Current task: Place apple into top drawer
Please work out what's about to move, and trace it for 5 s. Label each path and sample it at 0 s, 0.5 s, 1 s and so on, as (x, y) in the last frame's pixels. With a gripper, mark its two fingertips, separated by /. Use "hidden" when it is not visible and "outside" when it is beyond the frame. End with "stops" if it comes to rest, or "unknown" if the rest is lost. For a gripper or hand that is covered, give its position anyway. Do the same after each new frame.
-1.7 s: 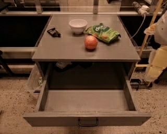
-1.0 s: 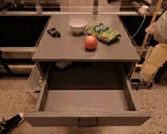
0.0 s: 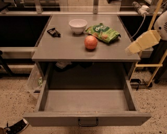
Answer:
red apple: (91, 42) (91, 42) (91, 42) (91, 42) (91, 42) (91, 42) (89, 42) (87, 41) (83, 41) (82, 41) (84, 40)
robot gripper with tan padded fingers: (127, 52)/(141, 40) (125, 51)/(139, 40) (112, 53)/(124, 42) (98, 54)/(110, 42) (88, 54)/(99, 42) (80, 54)/(91, 42) (76, 54)/(88, 41) (73, 52)/(84, 39) (71, 49)/(81, 36) (74, 47)/(80, 37) (77, 46)/(81, 37)

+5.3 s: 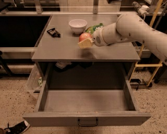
red apple: (86, 40) (94, 43) (98, 56) (96, 69) (93, 75) (92, 78) (87, 84) (85, 90) (84, 94) (85, 93) (87, 93)
robot gripper with tan padded fingers: (79, 46)/(83, 36) (87, 51)/(92, 40) (92, 65)/(96, 51) (91, 80)/(93, 65) (88, 85)/(91, 71) (88, 88)/(89, 74) (85, 94)/(85, 80) (84, 99)/(82, 85) (83, 102)/(81, 89) (85, 105)/(82, 86) (88, 107)/(83, 84)

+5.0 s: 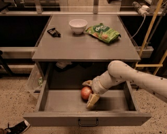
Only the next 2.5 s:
robot gripper with tan padded fingers: (88, 107)/(83, 84) (93, 107)/(90, 80) (97, 106)/(97, 77) (104, 106)/(105, 73) (113, 105)/(115, 68) (119, 105)/(122, 66)

